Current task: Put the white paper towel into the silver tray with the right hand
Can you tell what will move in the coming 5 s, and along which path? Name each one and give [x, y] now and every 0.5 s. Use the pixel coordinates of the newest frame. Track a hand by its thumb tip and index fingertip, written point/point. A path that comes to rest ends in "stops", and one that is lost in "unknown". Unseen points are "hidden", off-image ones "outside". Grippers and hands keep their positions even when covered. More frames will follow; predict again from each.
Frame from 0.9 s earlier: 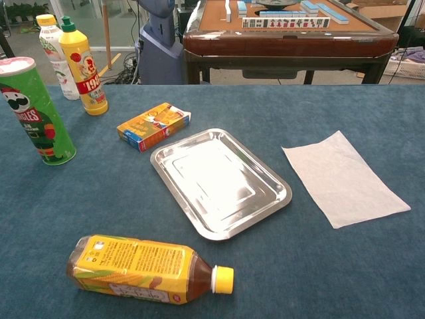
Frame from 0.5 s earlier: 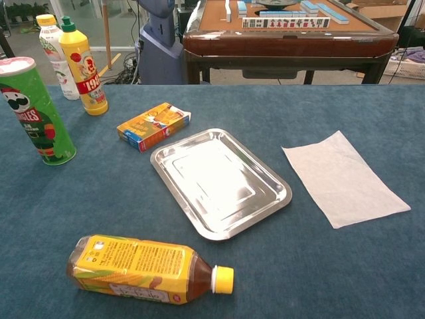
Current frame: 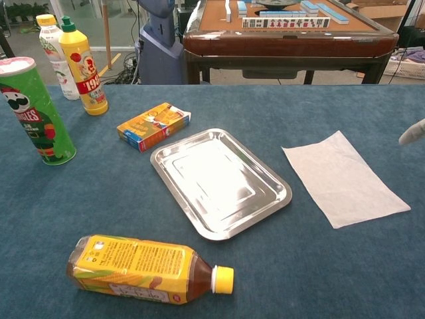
white paper towel: [341, 180] [341, 180] [341, 180] [341, 180] [339, 179] [337, 178] [331, 175] [319, 165] [312, 152] [290, 111] [238, 140]
right robot hand: [424, 189]/[400, 143] [419, 207]/[394, 171] [408, 213]/[385, 182] [400, 216]/[378, 186] [394, 214]/[372, 185] [390, 213]/[367, 185] [382, 207]/[361, 180] [367, 185]/[357, 171] [360, 158]/[358, 155] [335, 96]/[334, 92] [280, 119]/[279, 116]

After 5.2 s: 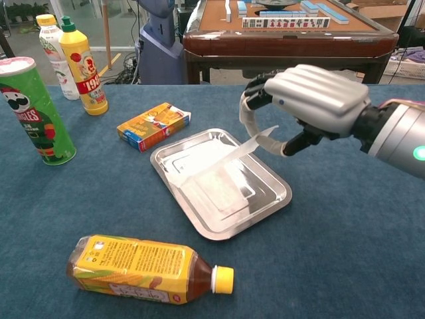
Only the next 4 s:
white paper towel: [214, 160] [218, 174] [214, 174] [207, 170] [206, 169] [214, 175] [216, 177] [218, 179] [218, 179]
right robot hand: [256, 138]/[255, 136] [266, 160]/[265, 158] [262, 163]/[260, 161] [252, 164]/[251, 161] [250, 170]/[248, 163] [259, 179]/[256, 162] [265, 178]/[260, 159] [297, 169]/[288, 145] [392, 135]/[386, 108]

